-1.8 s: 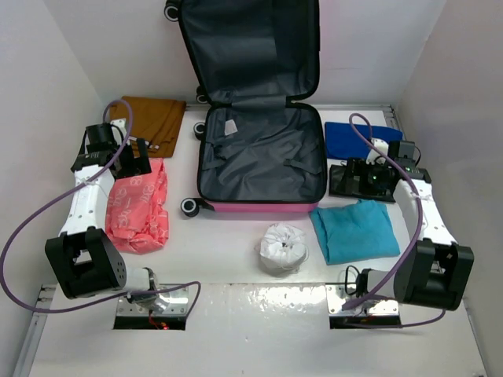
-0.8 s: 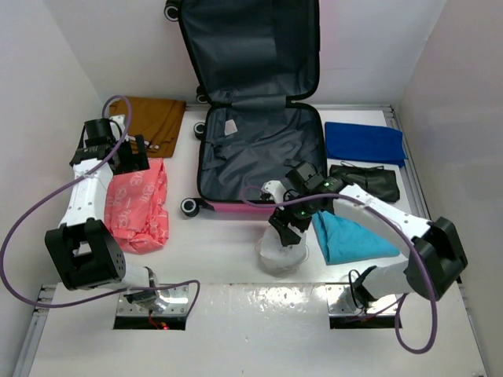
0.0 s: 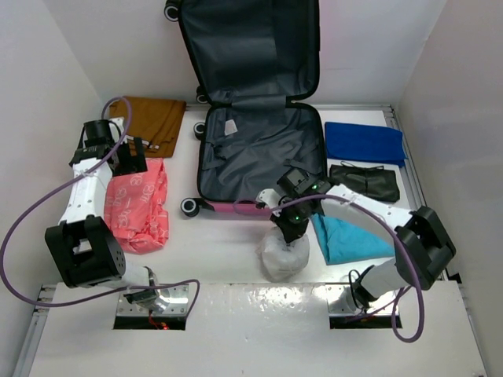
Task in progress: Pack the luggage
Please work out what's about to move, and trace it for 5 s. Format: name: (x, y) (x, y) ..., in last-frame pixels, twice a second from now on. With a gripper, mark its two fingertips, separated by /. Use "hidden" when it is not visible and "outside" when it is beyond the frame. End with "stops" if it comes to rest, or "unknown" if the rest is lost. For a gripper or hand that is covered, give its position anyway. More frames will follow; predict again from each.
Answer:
white drawstring bag: (284, 252) (249, 144) (241, 133) (235, 129) stops
coral printed garment: (134, 206) (134, 206) (134, 206) (134, 206) (134, 206) (134, 206) (134, 206) (134, 206) (131, 204) (169, 155) (232, 159)
robot's left gripper: (115, 172)/(143, 168) (117, 167)/(144, 164) (114, 167)/(142, 162) (116, 171)/(143, 165) (116, 171)/(143, 165) (114, 167)/(141, 160) (123, 183)/(150, 180) (136, 207)/(162, 207) (146, 206)/(146, 206) (152, 148)/(154, 148) (238, 169)/(239, 171)
robot's right gripper: (288, 237)/(288, 236) (260, 127)/(262, 125) (256, 134)/(258, 133) (248, 122)/(250, 121) (239, 131)/(256, 126) (243, 115)/(263, 112) (269, 103)/(289, 102) (295, 129)/(316, 130) (297, 131)/(314, 131) (309, 140)/(324, 141) (339, 142)/(354, 146)

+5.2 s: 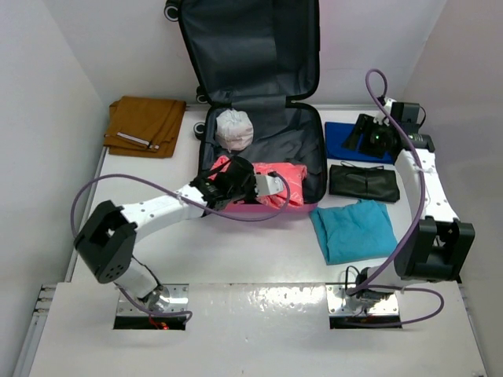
brown folded trousers: (145, 127) (145, 127) (145, 127) (145, 127) (145, 127) (145, 127) (144, 127) (147, 133) (151, 142) stops
robot's left gripper: (246, 181)/(246, 183) (251, 177)/(251, 180) (227, 121)/(247, 141) (159, 115)/(181, 120) (160, 121)/(181, 127) (155, 134)/(176, 140) (163, 137)/(165, 137) (162, 149)/(165, 150) (155, 143)/(175, 151) (160, 143)/(180, 152) (161, 147)/(181, 156)
robot's right gripper: (344, 145)/(359, 149) (345, 148)/(361, 153) (328, 149)/(345, 152) (322, 146)/(339, 149) (323, 148)/(341, 150) (321, 146)/(339, 149) (321, 144)/(336, 147) (320, 145)/(334, 147) stops

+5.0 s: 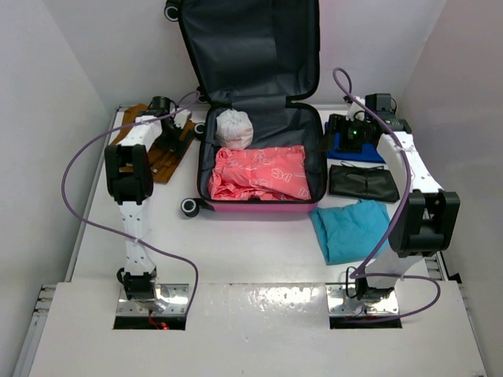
brown folded trousers: (152, 144) (151, 142) (151, 151) (203, 144) (244, 157) (281, 169) stops
robot's left gripper: (161, 147)/(181, 156) (169, 150)/(170, 151) (167, 152)/(168, 152) (208, 132)/(210, 132) (258, 153)/(259, 155) (282, 188)/(283, 190) (272, 179)/(274, 189) (241, 125)/(254, 141) (211, 122)/(230, 133) (203, 120)/(223, 130) (194, 120)/(215, 129)
robot's right gripper: (319, 148)/(335, 150) (320, 149)/(336, 151) (317, 150)/(331, 150) (321, 156)/(335, 156) (332, 159)/(346, 160) (340, 162)/(355, 164) (322, 164)/(335, 164) (299, 179)/(311, 177) (337, 178)/(360, 175) (341, 231)/(366, 232) (340, 235)/(366, 236)

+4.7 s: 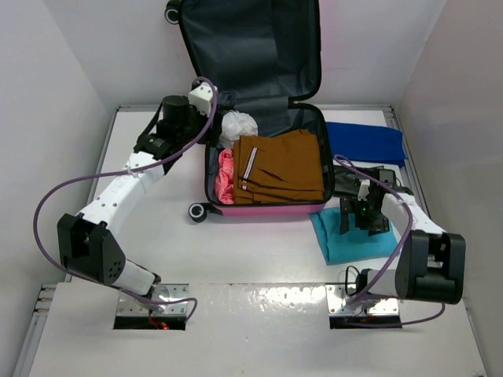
turquoise folded shirt: (354, 232) (353, 231) (349, 210) (334, 142) (298, 118) (291, 130) stops
robot's left gripper: (198, 120)/(219, 129) (192, 117)/(213, 126) (193, 115)/(213, 124) (193, 115)/(214, 124) (184, 114)/(205, 121) (181, 115)/(202, 122) (184, 118)/(205, 125) (184, 118)/(204, 125) (181, 116)/(202, 122) (177, 114)/(199, 120) (167, 117)/(193, 122)
robot's right gripper: (341, 232)/(367, 234) (346, 235)/(364, 235) (356, 227)/(357, 227) (339, 147)/(340, 147) (296, 109)/(297, 109) (285, 139)/(301, 137) (293, 128)/(303, 128) (292, 130)/(296, 130) (292, 116)/(310, 120) (349, 119)/(368, 126) (349, 136)/(368, 143)

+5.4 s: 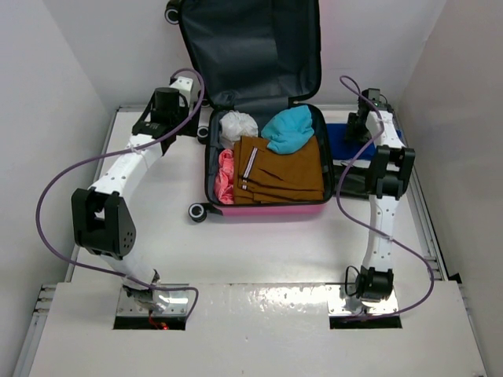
dark blue towel: (363, 143) (361, 146) (324, 102) (287, 117) (267, 127) stops
black leather pouch: (364, 182) (364, 182) (364, 182) (364, 182) (364, 182) (364, 182) (364, 182) (364, 182) (367, 174) (370, 145) (358, 105)
robot's left gripper: (165, 118)/(191, 124) (168, 117)/(193, 122) (170, 117)/(195, 123) (160, 125)/(186, 129) (159, 127)/(185, 131) (164, 118)/(190, 122) (174, 119)/(199, 124) (175, 119)/(200, 125) (176, 119)/(201, 125) (179, 121)/(203, 127) (181, 122)/(206, 127)
robot's right gripper: (349, 144)/(359, 146) (357, 142)/(357, 142) (287, 69)/(287, 69) (274, 127)/(274, 127) (273, 134)/(276, 134) (300, 118)/(317, 117) (370, 173)/(389, 180) (380, 190)/(402, 196) (388, 192)/(388, 192) (410, 140)/(410, 140) (371, 99)/(371, 99)

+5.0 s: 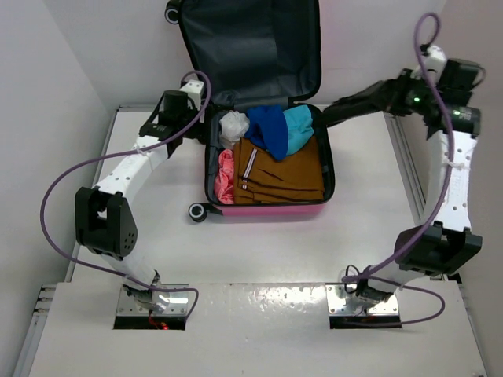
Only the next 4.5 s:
pink suitcase: (260, 110) (260, 110) (260, 110) (260, 110) (260, 110) (260, 110) (260, 110) (258, 110) (257, 115) (260, 138)
white drawstring bag: (235, 130) (235, 130) (235, 130) (235, 130) (235, 130) (235, 130) (235, 130) (233, 133) (230, 143) (229, 146)
coral printed garment: (265, 177) (265, 177) (265, 177) (265, 177) (265, 177) (265, 177) (265, 177) (267, 178) (272, 183) (273, 185)
black leather pouch: (358, 104) (279, 142) (263, 161) (263, 163) (263, 163) (263, 163) (263, 163) (265, 165) (269, 171) (271, 173)
robot's left gripper: (181, 122)/(206, 127) (152, 117)/(177, 114) (153, 112)/(172, 105) (176, 81)/(185, 73) (183, 66)/(193, 65) (171, 33)/(186, 36) (182, 38)/(196, 39) (188, 47)/(188, 47) (181, 67)/(188, 70) (175, 129)/(194, 154)
robot's right gripper: (371, 99)/(371, 99) (290, 137)/(290, 137) (288, 171)/(301, 172) (317, 126)/(335, 127) (330, 138)/(349, 140) (332, 137)/(352, 139) (331, 135)/(351, 135) (333, 134)/(351, 134) (352, 141)/(368, 146) (354, 159)/(368, 165)

